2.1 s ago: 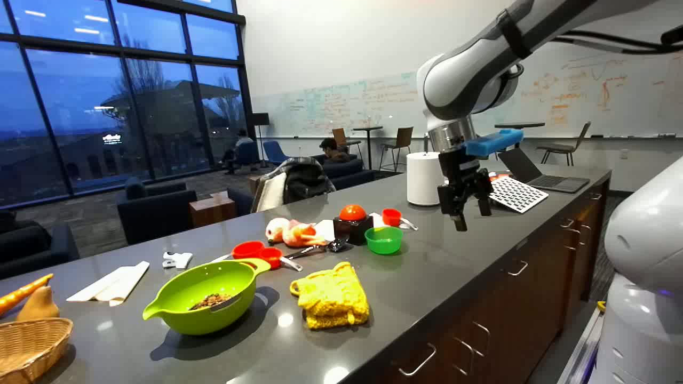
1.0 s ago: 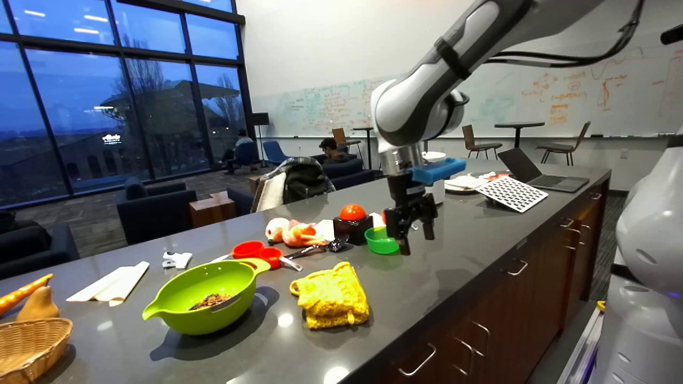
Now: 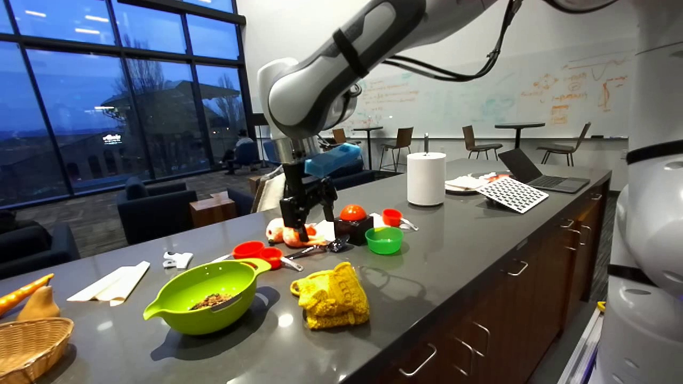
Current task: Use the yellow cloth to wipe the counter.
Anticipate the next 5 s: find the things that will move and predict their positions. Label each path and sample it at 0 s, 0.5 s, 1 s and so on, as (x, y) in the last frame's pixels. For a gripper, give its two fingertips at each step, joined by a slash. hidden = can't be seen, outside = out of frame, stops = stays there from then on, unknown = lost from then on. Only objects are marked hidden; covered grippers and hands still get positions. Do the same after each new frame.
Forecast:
yellow knitted cloth: (333, 297) (333, 297) (333, 297) (332, 297) (333, 295) (338, 292) (351, 285) (380, 278) (397, 276) (364, 286) (324, 301)
gripper: (329, 222)/(306, 240) (328, 222)/(305, 240) (327, 263)/(312, 276) (323, 299)/(320, 301) (321, 299)/(320, 300) (326, 295)/(325, 296) (343, 287)/(341, 288) (377, 276)/(376, 277) (393, 274)/(391, 275) (352, 286)/(351, 287) (307, 300)/(306, 301)

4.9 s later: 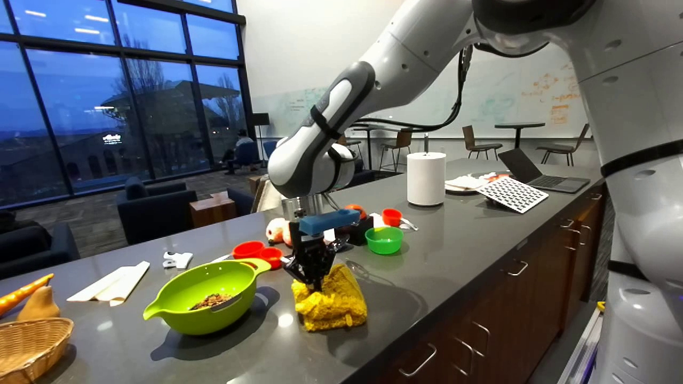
yellow knitted cloth: (331, 299) (306, 309) (322, 300) (341, 290) (349, 288) (356, 286) (358, 286) (334, 293) (321, 298) (312, 294) (301, 272)
gripper: (319, 297)/(317, 298) (288, 310)/(286, 311) (300, 304)/(298, 305) (332, 286)/(331, 287) (376, 272)/(374, 273) (376, 272)/(375, 273) (344, 284)/(343, 285) (310, 295)/(309, 296) (295, 301)/(293, 302) (286, 294)/(284, 295) (278, 266)/(276, 267)

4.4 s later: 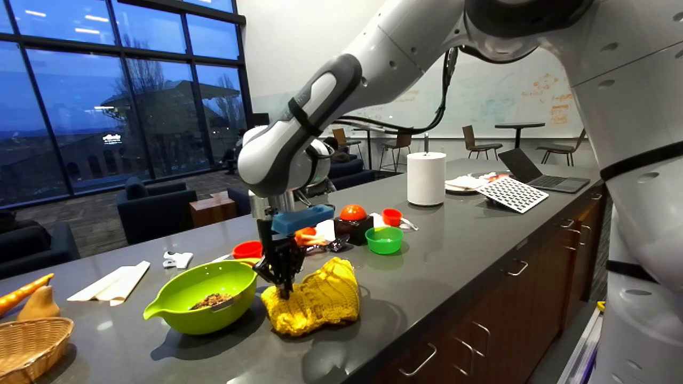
yellow knitted cloth: (315, 299) (303, 277) (291, 254) (288, 240) (321, 257) (353, 274) (370, 285) (365, 288) (335, 296) (291, 317) (265, 330)
gripper: (288, 296)/(286, 297) (279, 274)/(278, 275) (271, 222)/(269, 223) (292, 180)/(290, 180) (329, 202)/(327, 203) (362, 236)/(360, 237) (373, 266)/(371, 266) (359, 291)/(357, 292) (328, 298)/(326, 299) (279, 320)/(277, 321) (242, 347)/(240, 349)

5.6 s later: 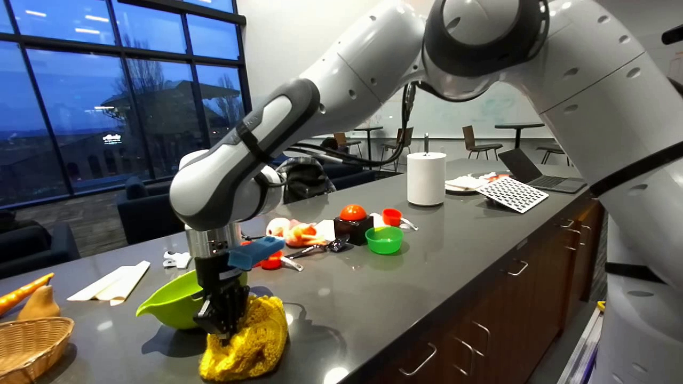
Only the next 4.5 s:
yellow knitted cloth: (245, 339) (251, 329) (258, 319) (267, 311) (271, 308) (276, 306) stops
lime green mixing bowl: (195, 297) (196, 289) (202, 283) (215, 279) (219, 279) (223, 279) stops
gripper: (233, 346)/(231, 348) (235, 336)/(233, 338) (256, 311)/(254, 312) (278, 296)/(277, 297) (290, 291)/(289, 292) (294, 290)/(291, 292) (300, 277)/(285, 288) (310, 242)/(283, 257) (326, 216)/(298, 227) (347, 201)/(318, 210)

